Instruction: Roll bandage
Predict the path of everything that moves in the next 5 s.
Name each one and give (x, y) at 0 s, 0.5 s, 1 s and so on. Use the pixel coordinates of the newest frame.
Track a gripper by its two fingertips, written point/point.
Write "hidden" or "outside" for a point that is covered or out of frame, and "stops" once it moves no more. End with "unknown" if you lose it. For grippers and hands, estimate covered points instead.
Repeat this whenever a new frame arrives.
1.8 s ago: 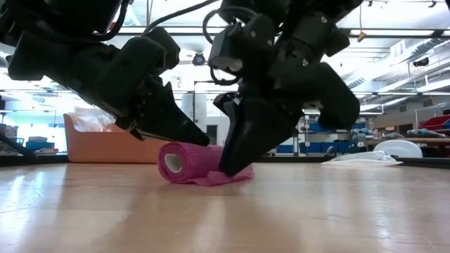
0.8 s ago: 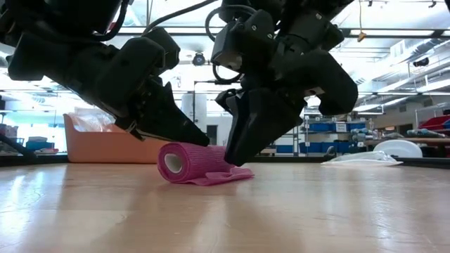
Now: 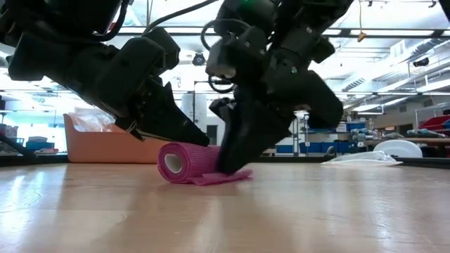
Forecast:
pink bandage roll: (198, 163) (198, 163) (198, 163) (197, 163) (197, 162) (202, 162) (209, 161) (204, 160) (196, 161) (206, 162) (214, 162)
robot's left gripper: (206, 147)/(206, 147) (206, 148)/(206, 148) (205, 149)/(205, 149) (205, 149)/(205, 149) (200, 123)/(200, 123) (183, 130)/(183, 130) (184, 128)/(184, 128) (195, 120)/(195, 120) (172, 127)/(173, 128) (193, 151)/(193, 151) (202, 142)/(202, 143)
robot's right gripper: (228, 174)/(221, 172) (232, 179)/(232, 179) (222, 149)/(222, 148) (203, 128)/(203, 128) (202, 124)/(202, 124) (212, 147)/(212, 147) (228, 158)/(228, 158) (243, 171)/(243, 171) (241, 135)/(241, 135) (244, 104)/(244, 104) (212, 138)/(212, 138)

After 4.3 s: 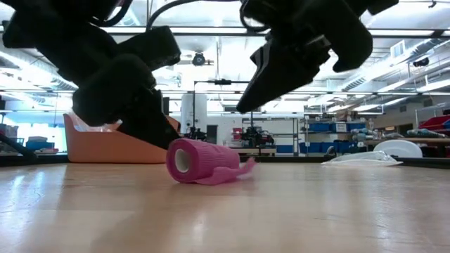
pink bandage roll: (202, 162) (211, 162) (219, 162) (232, 162) (229, 162) stops
robot's left gripper: (187, 153)/(187, 153) (201, 144)/(201, 144) (208, 149)/(208, 149) (210, 146)/(210, 146) (230, 125)/(230, 125) (229, 113)/(229, 113) (219, 3)/(219, 1) outside outside (103, 15)/(102, 14) (111, 30)/(110, 30)
robot's right gripper: (240, 110)/(240, 110) (223, 135)/(223, 135) (209, 134)/(209, 134) (236, 158)/(236, 158) (271, 185)/(271, 185) (277, 149)/(277, 149) (266, 119)/(266, 119) (273, 87)/(273, 87) (274, 59)/(274, 59) (296, 68)/(294, 71) (325, 108)/(324, 111)

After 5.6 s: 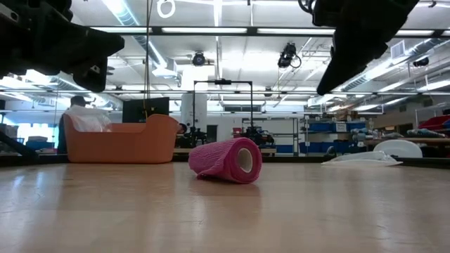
clear plastic zipper bag: (361, 159) (361, 159) (361, 159) (361, 159) (361, 159) (360, 159) (335, 142) (306, 102) (277, 62) (275, 62) (273, 61)
robot's left gripper: (121, 42)/(121, 41) (120, 42)/(119, 41) (120, 43)/(119, 42) (119, 51)/(119, 51) (121, 52)/(120, 52) (121, 52)/(120, 52) (131, 46)/(130, 46) (162, 15)/(161, 14) outside outside outside
robot's right gripper: (319, 91)/(319, 93) (354, 114)/(352, 112) (364, 133)/(361, 130) (352, 148)/(353, 145) (355, 153)/(357, 150) (365, 160)/(365, 160) (348, 127)/(348, 127) (335, 48)/(335, 48) (320, 28)/(320, 28) stops

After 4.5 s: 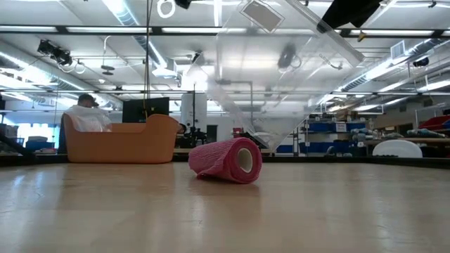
clear plastic zipper bag: (275, 62) (273, 61) (273, 61) (269, 59) (266, 56) (263, 46) (255, 22) (236, 9) (230, 10) stops
robot's left gripper: outside outside outside (255, 10)/(255, 6) (256, 7)/(256, 6) (250, 1)/(250, 1) outside outside outside outside outside
robot's right gripper: (319, 29)/(319, 29) (320, 29)/(320, 29) (318, 27)/(318, 27) (317, 25)/(317, 25) (315, 21)/(315, 22) outside outside outside outside outside outside

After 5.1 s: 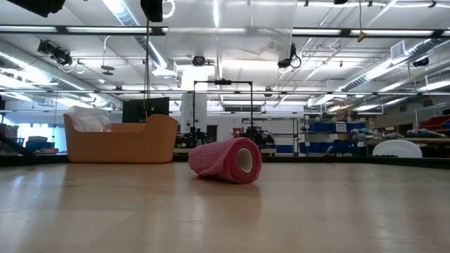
clear plastic zipper bag: (231, 11) (229, 25) (226, 39) (221, 54) (220, 56) (210, 52) (213, 48) (210, 41) (206, 43) (201, 46) (202, 51)
robot's left gripper: outside outside outside (204, 6)/(204, 6) (204, 8)/(204, 8) (204, 5)/(204, 5) outside outside outside outside (204, 2)/(204, 2)
robot's right gripper: outside outside outside outside outside (228, 22)/(230, 24) (231, 3)/(231, 4) (217, 8)/(218, 7) (211, 22)/(213, 23) (201, 19)/(207, 23) (204, 25)/(211, 30)

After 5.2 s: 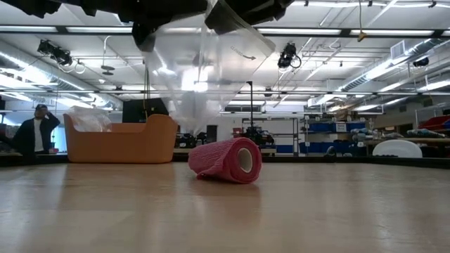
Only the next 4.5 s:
clear plastic zipper bag: (204, 53) (207, 47) (206, 45) (208, 54) (209, 64) (208, 42) (210, 32) (215, 26) (221, 20) (225, 23)
robot's left gripper: (207, 6)/(207, 6) (208, 3)/(208, 2) outside (208, 10)/(208, 10) (192, 32)/(192, 32) outside outside outside outside outside
robot's right gripper: (208, 26)/(216, 32) (219, 33)/(221, 33) (218, 35)/(217, 29) (226, 12)/(228, 12) outside/(275, 0) (283, 16)/(291, 25) outside outside outside outside

